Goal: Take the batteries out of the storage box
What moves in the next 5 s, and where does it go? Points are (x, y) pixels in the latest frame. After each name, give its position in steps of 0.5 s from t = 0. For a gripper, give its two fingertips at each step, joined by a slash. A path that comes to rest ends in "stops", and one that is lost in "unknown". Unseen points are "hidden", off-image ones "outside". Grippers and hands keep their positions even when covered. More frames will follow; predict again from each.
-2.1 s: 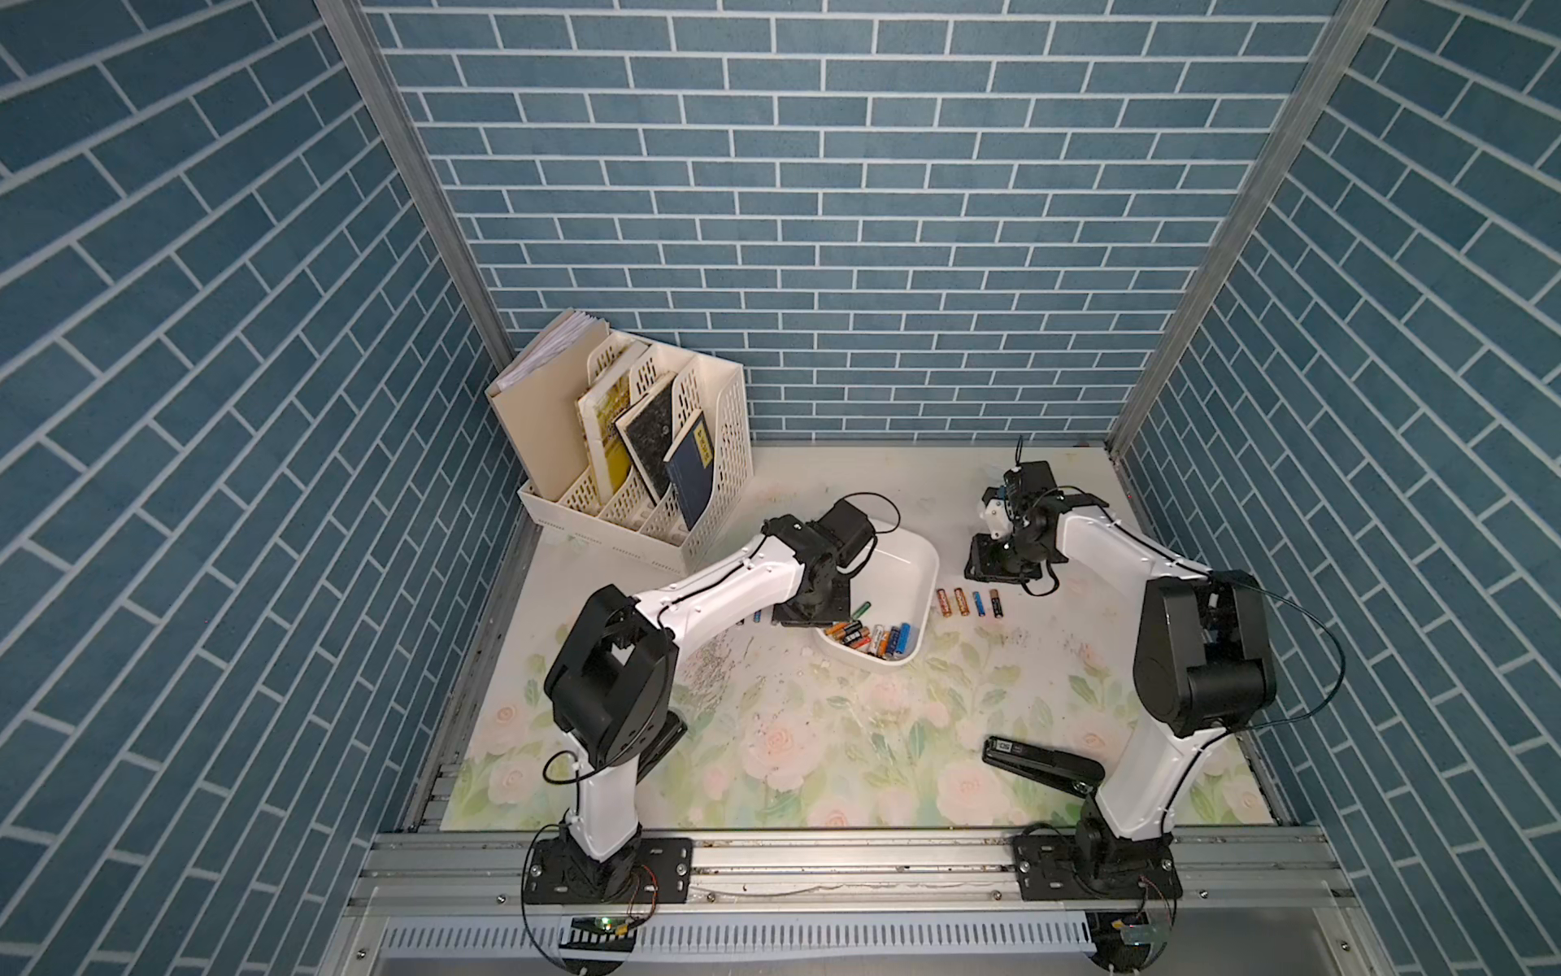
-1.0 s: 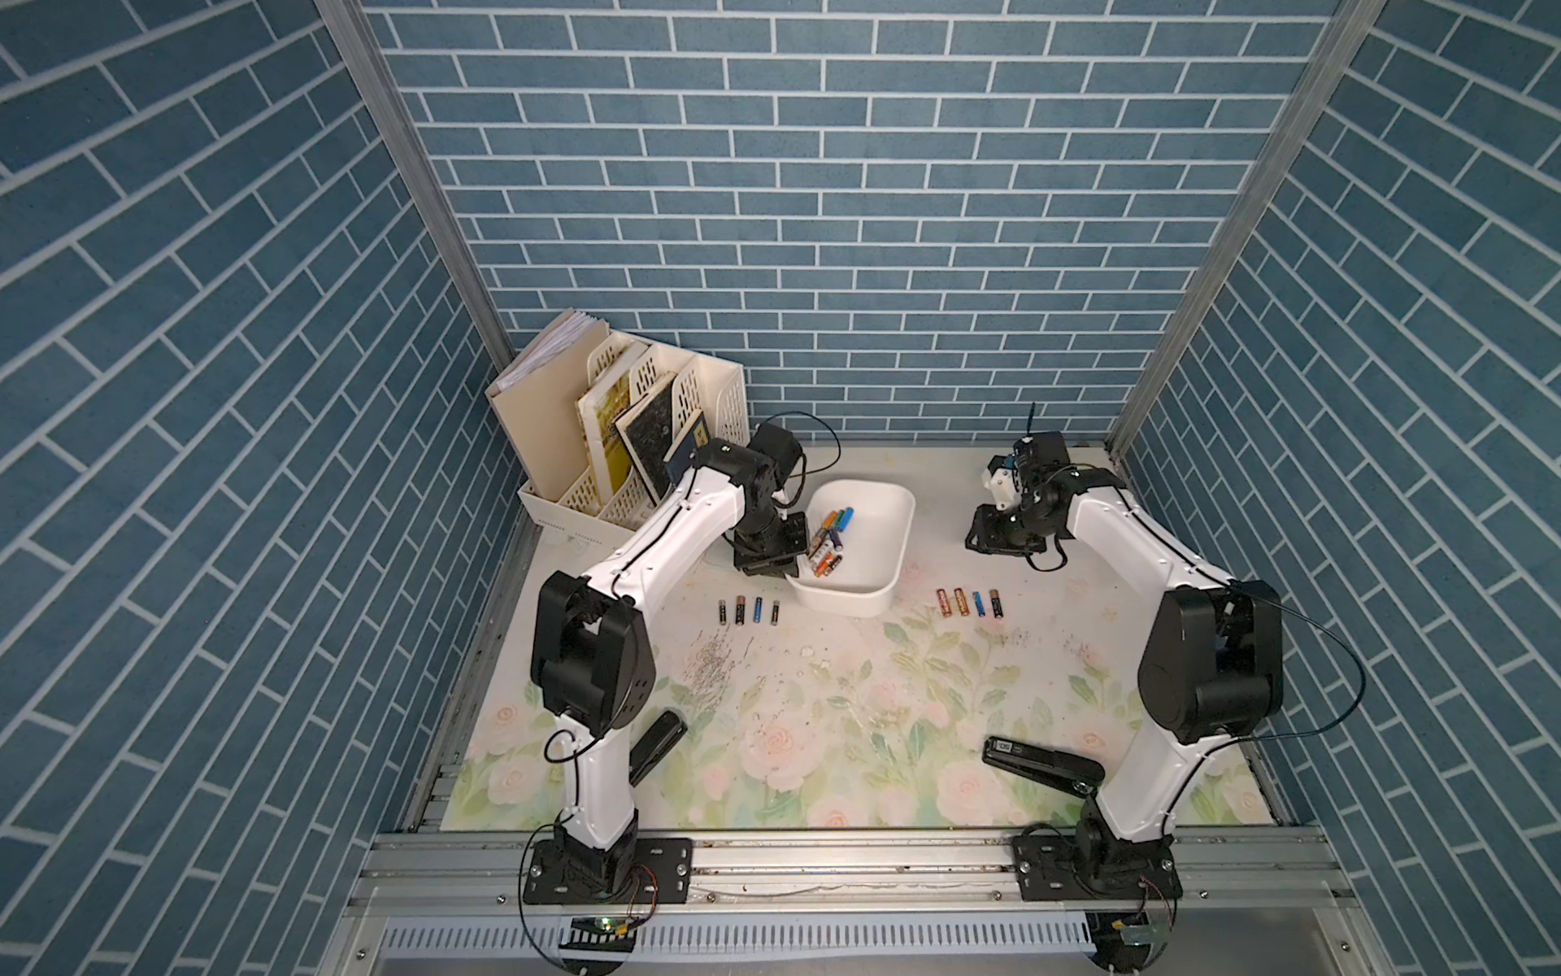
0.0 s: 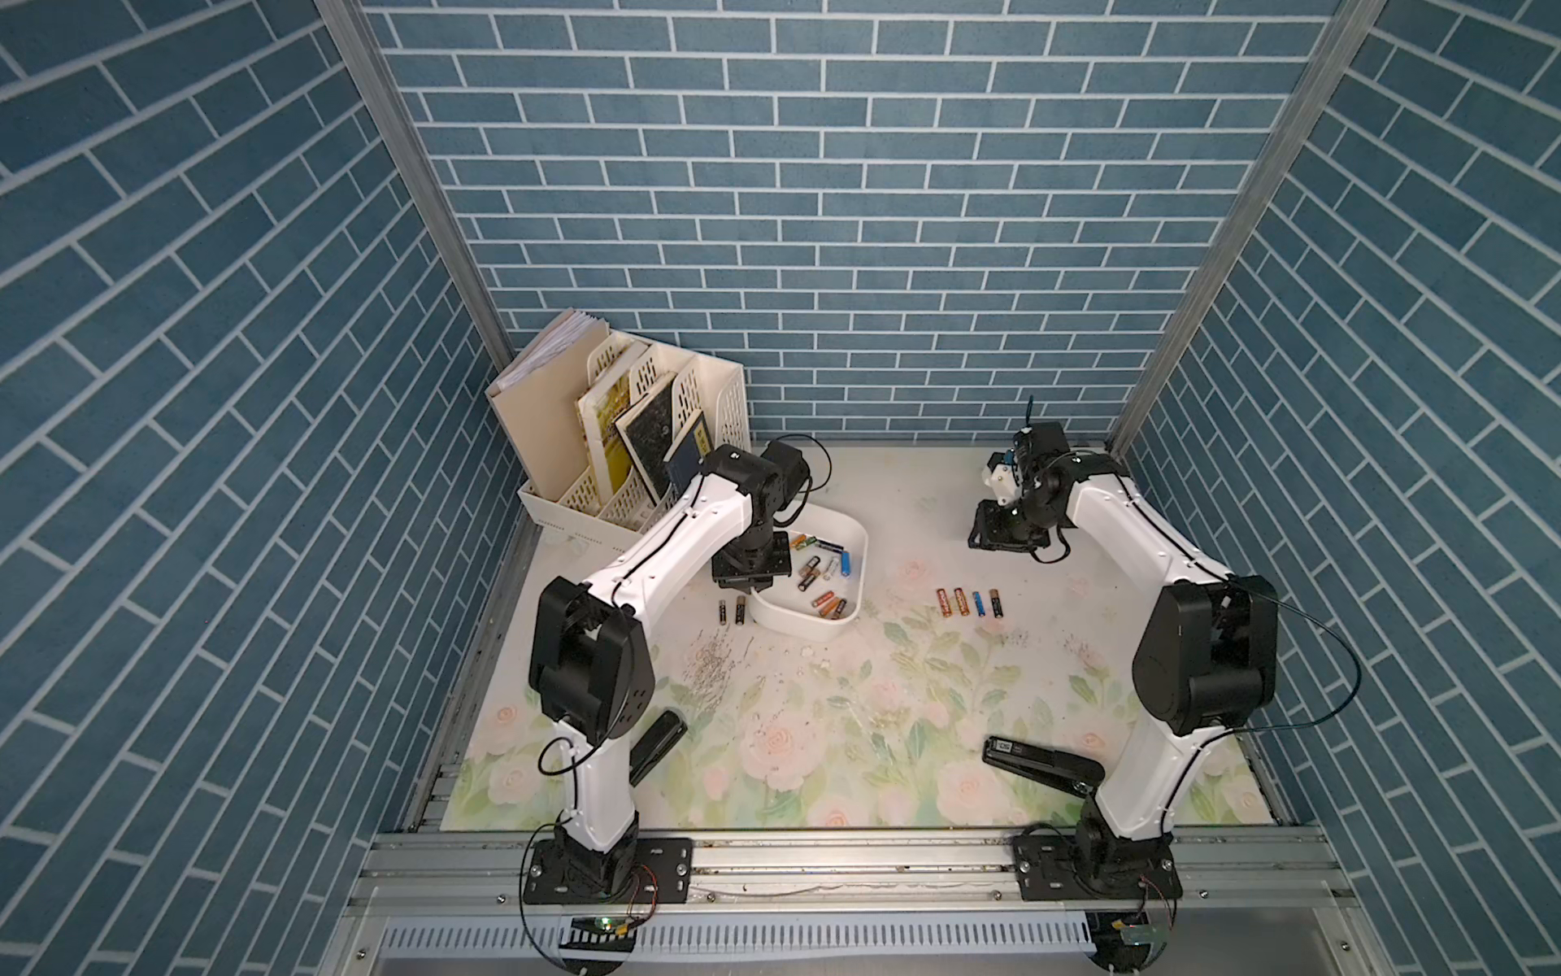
white storage box: (807, 571) (842, 548) (846, 553) (853, 573) (864, 589) stops
blue battery: (846, 564) (885, 527) (860, 535) (860, 556) (874, 569) (880, 575) (881, 576) (881, 576) (881, 576) (881, 576) (897, 559)
black and copper battery: (810, 576) (862, 544) (834, 544) (836, 563) (849, 577) stops
silver battery: (829, 566) (870, 529) (846, 533) (846, 553) (859, 567) stops
green and gold battery: (803, 547) (855, 531) (831, 532) (831, 551) hidden (849, 571) stops
robot's left gripper: (752, 590)/(757, 590) (792, 588)/(796, 586) (788, 588)/(793, 587) (796, 616)/(801, 615) (812, 628)/(818, 627) (812, 627)/(833, 622) (781, 594)/(811, 587) (766, 600)/(796, 595) stops
robot's right gripper: (970, 544)/(990, 545) (972, 546)/(992, 547) (974, 548)/(994, 549) (975, 550)/(996, 552) (975, 552)/(996, 552) (975, 552)/(995, 552) (913, 538)/(933, 536) (869, 555)/(889, 552) (869, 565)/(886, 563) (872, 577)/(886, 575) (875, 579)/(882, 578)

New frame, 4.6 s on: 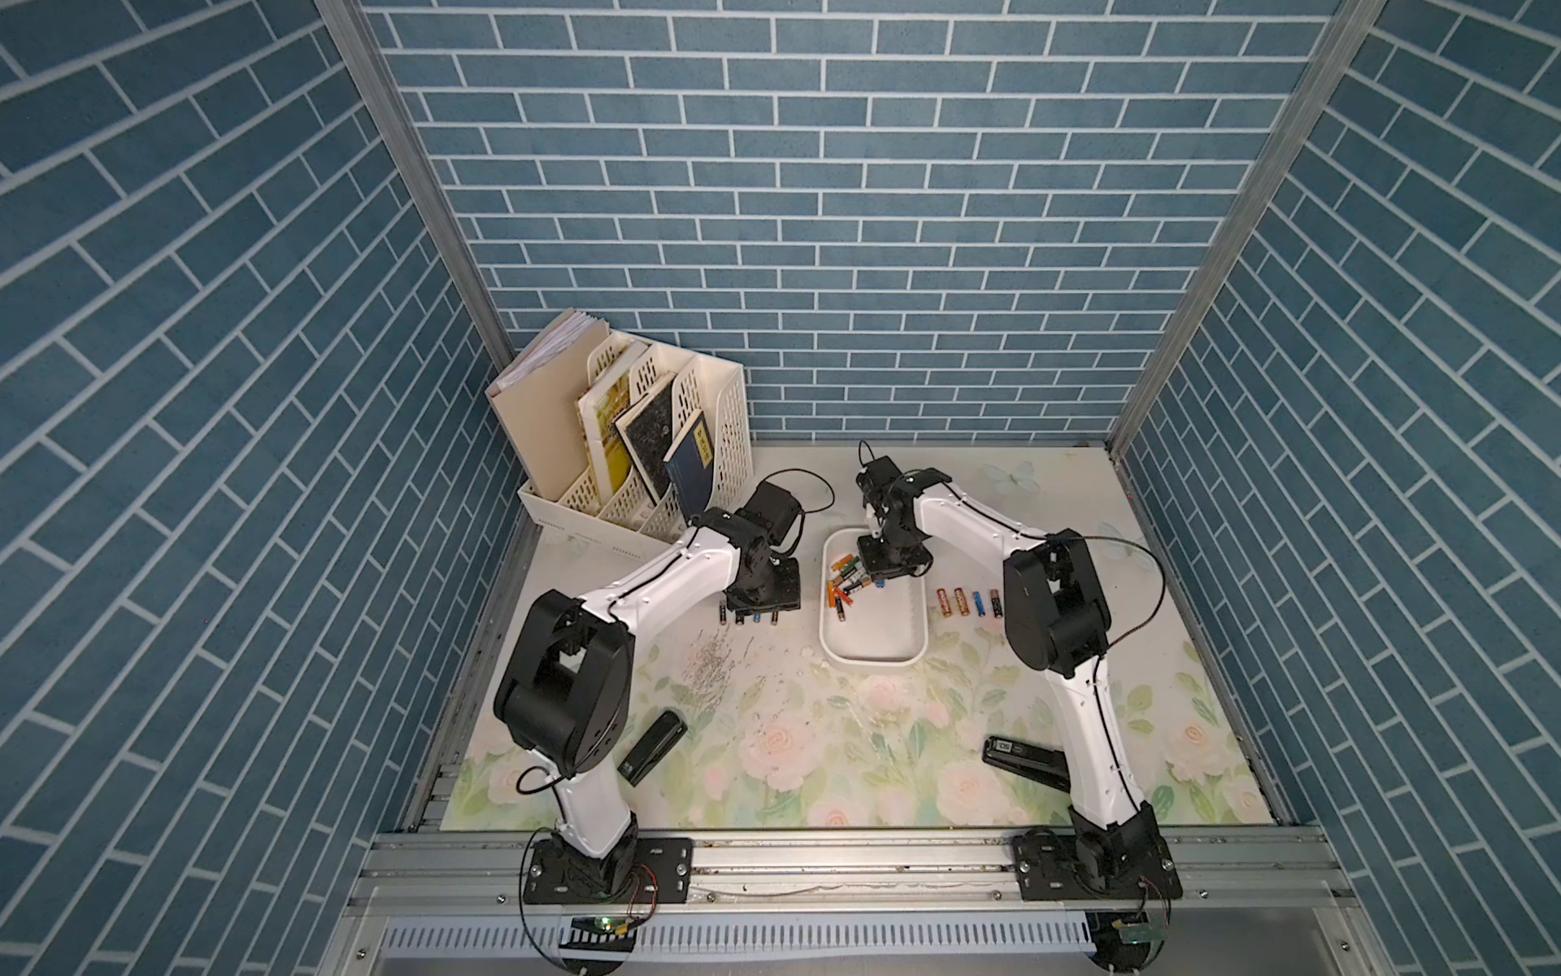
blue battery: (881, 576) (901, 554) (921, 533) (988, 567) (1028, 603) (1023, 606) stops
robot's left gripper: (765, 607)/(795, 604) (766, 593)/(795, 591) (773, 576)/(802, 574) (777, 573)/(805, 572) (777, 572)/(806, 571) (778, 574)/(807, 573) (779, 575)/(807, 575) (778, 579)/(806, 578) (778, 579)/(806, 578) (778, 579)/(806, 578) (810, 552)/(839, 555)
robot's right gripper: (873, 578)/(886, 576) (875, 579)/(882, 578) (886, 548)/(893, 547) (993, 552)/(1001, 553) (1029, 604)/(1037, 605) (1021, 600)/(1028, 600) (1013, 607)/(1021, 607) (1011, 609)/(1019, 609) (1010, 609)/(1020, 610) (1008, 604)/(1022, 605) (1008, 582)/(1022, 584)

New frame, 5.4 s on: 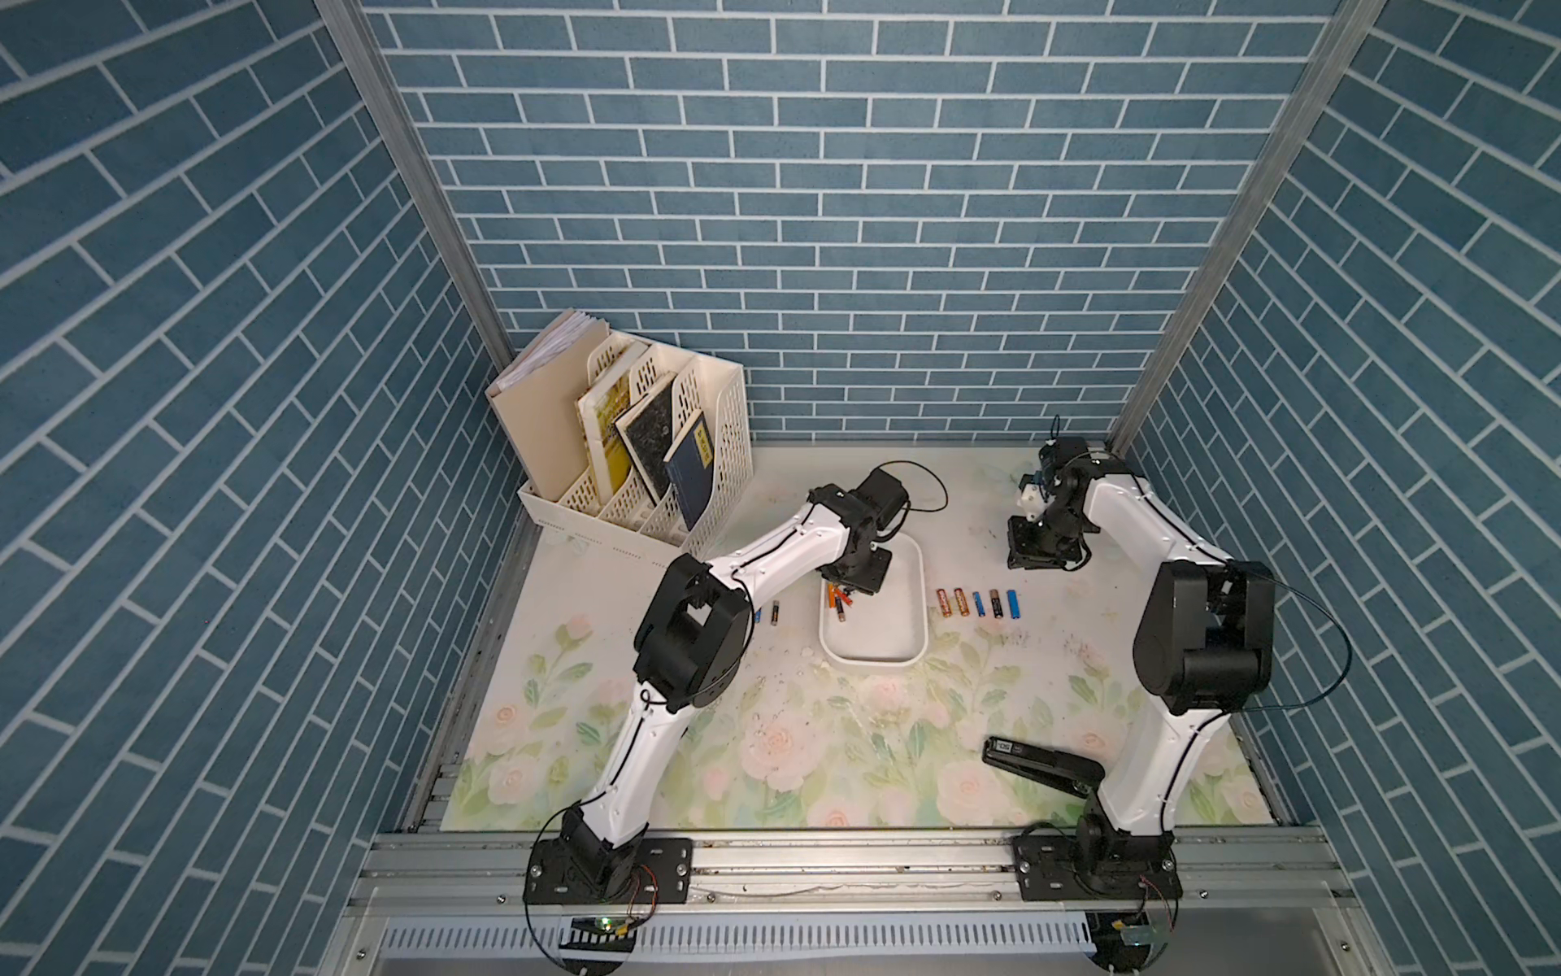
black and copper battery: (856, 586) (856, 586) (858, 588) (863, 588) (871, 578) (839, 569) (756, 586) (716, 607) (701, 615) stops
robot's left gripper: (846, 576)/(868, 584) (848, 584)/(867, 591) (856, 586)/(867, 590) (861, 589)/(869, 592) (873, 570)/(882, 572) (839, 560)/(848, 561) (756, 576)/(765, 576) (700, 603)/(709, 602) stops

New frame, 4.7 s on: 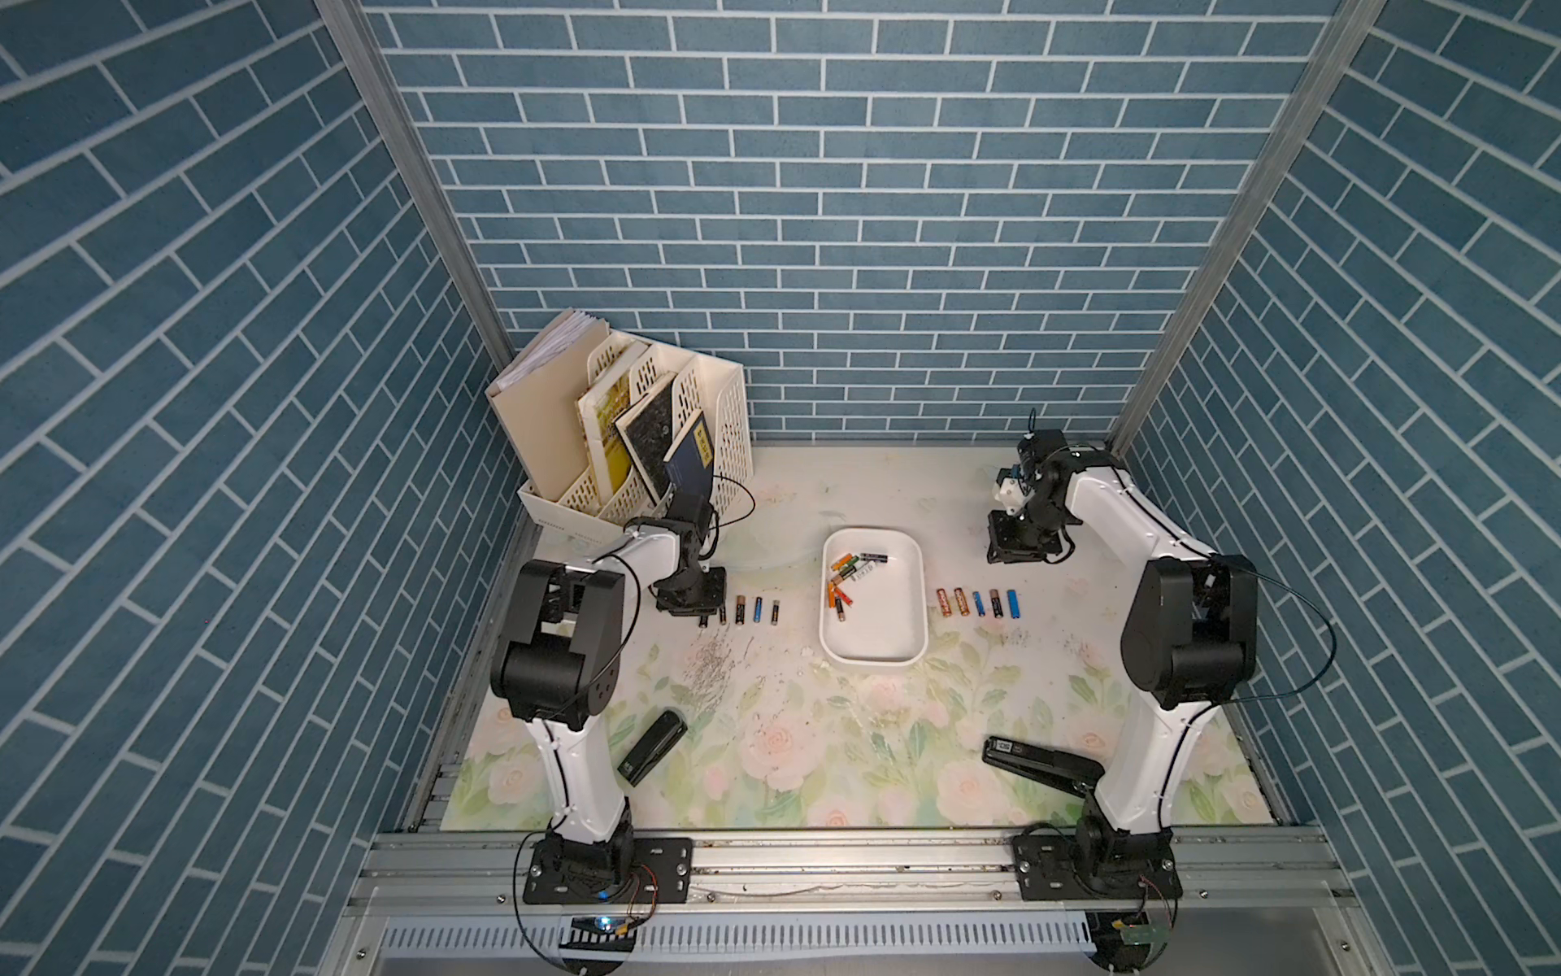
silver battery: (863, 573) (863, 573) (863, 573) (863, 573) (863, 573) (866, 577) (869, 580) (872, 577) (905, 579) (986, 588) (1036, 599)
robot's left gripper: (700, 612)/(714, 611) (698, 602)/(715, 601) (697, 578)/(715, 577) (698, 586)/(716, 585) (699, 589)/(717, 588) (699, 589)/(717, 587) (699, 589)/(717, 587) (701, 590)/(719, 588) (704, 589)/(721, 587) stops
robot's right gripper: (989, 560)/(1003, 560) (985, 554)/(1000, 555) (898, 535)/(912, 533) (859, 559)/(875, 558) (856, 566)/(876, 565) (857, 568)/(873, 567) (859, 577)/(872, 575) (864, 578)/(871, 577) (874, 546)/(881, 545) (966, 533)/(974, 533) (1042, 601)/(1051, 603)

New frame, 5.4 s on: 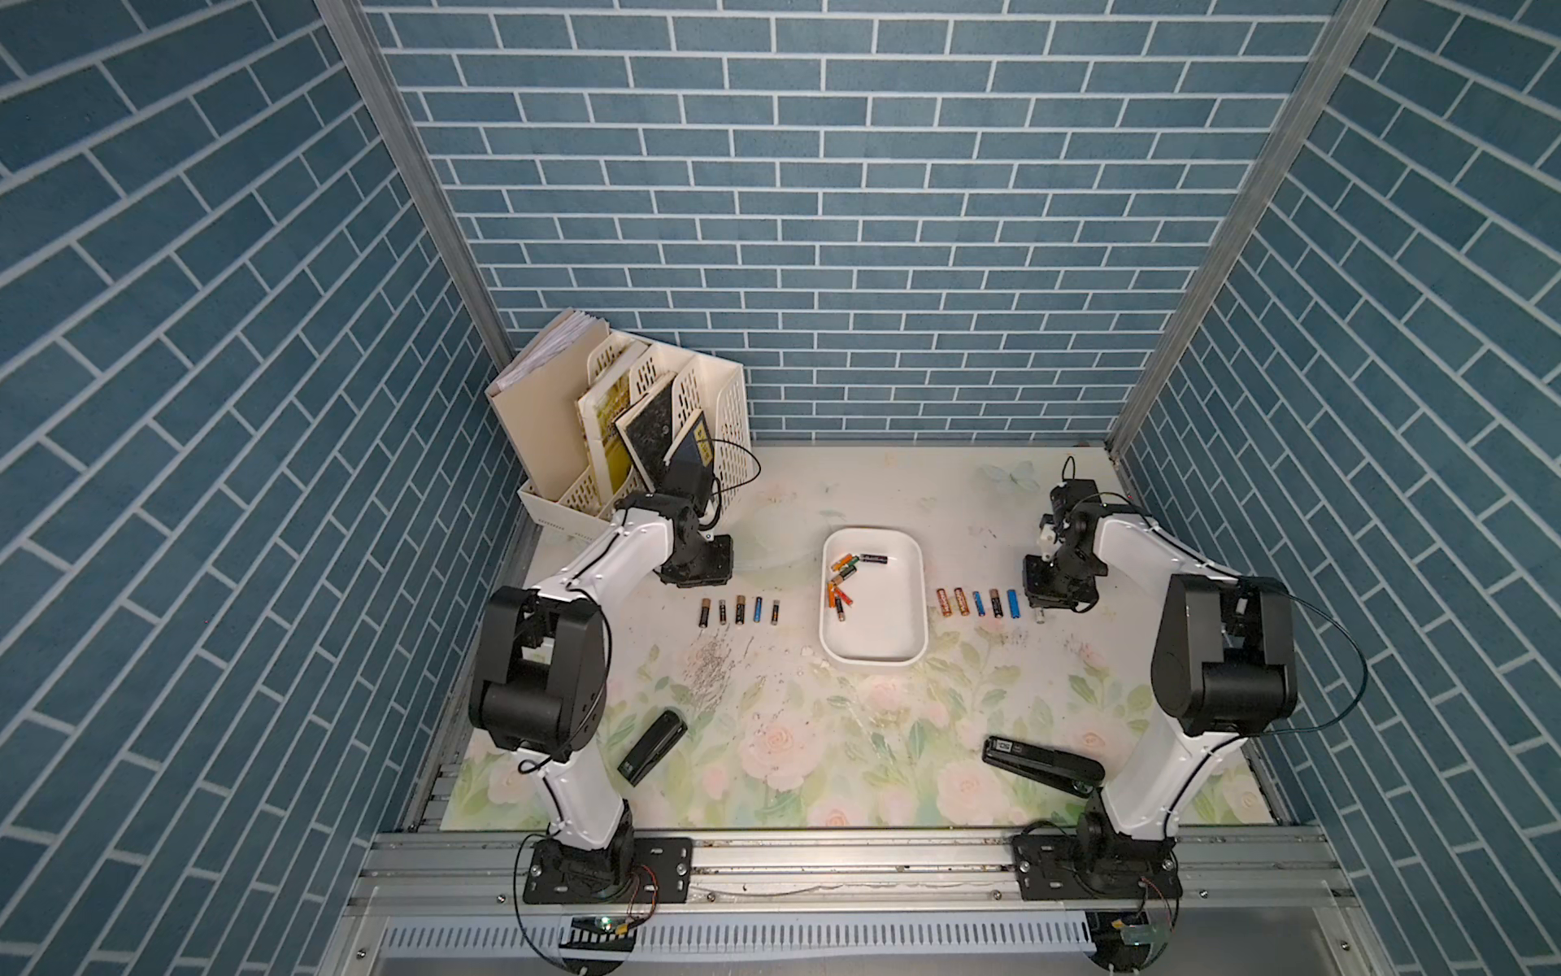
robot's left gripper: (710, 580)/(728, 578) (711, 580)/(729, 579) (712, 580)/(729, 579) (711, 580)/(729, 579) (711, 581)/(729, 579) (717, 562)/(736, 561) (809, 552)/(830, 555) (846, 560)/(869, 567) (837, 566)/(859, 574) stops
robot's right gripper: (1034, 604)/(1042, 605) (1029, 600)/(1037, 600) (1027, 598)/(1035, 599) (1026, 599)/(1036, 600) (1024, 599)/(1037, 600) (1029, 573)/(1043, 574) (1003, 549)/(1017, 550) (995, 552)/(1009, 552) stops

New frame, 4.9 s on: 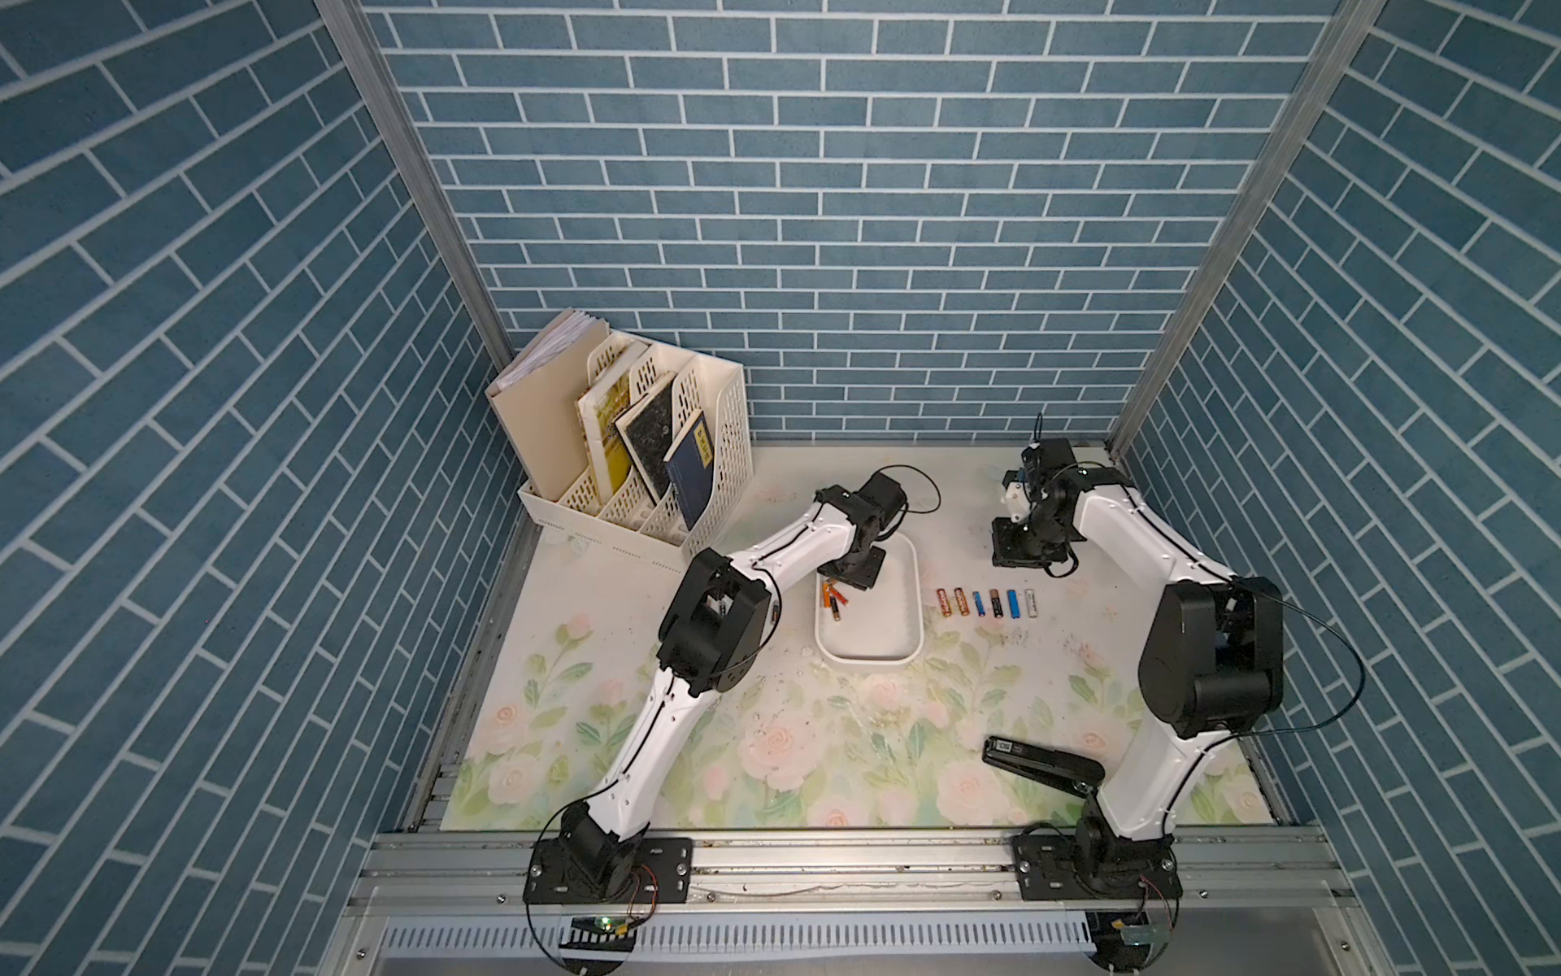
green and gold battery: hidden hidden (859, 587) (869, 586) (843, 568) (758, 572) (693, 598) stops
robot's left gripper: (837, 572)/(858, 580) (837, 572)/(857, 581) (853, 583)/(861, 586) (872, 590)/(880, 591) (857, 558)/(865, 558) (750, 563)/(759, 562) (689, 595)/(699, 594) stops

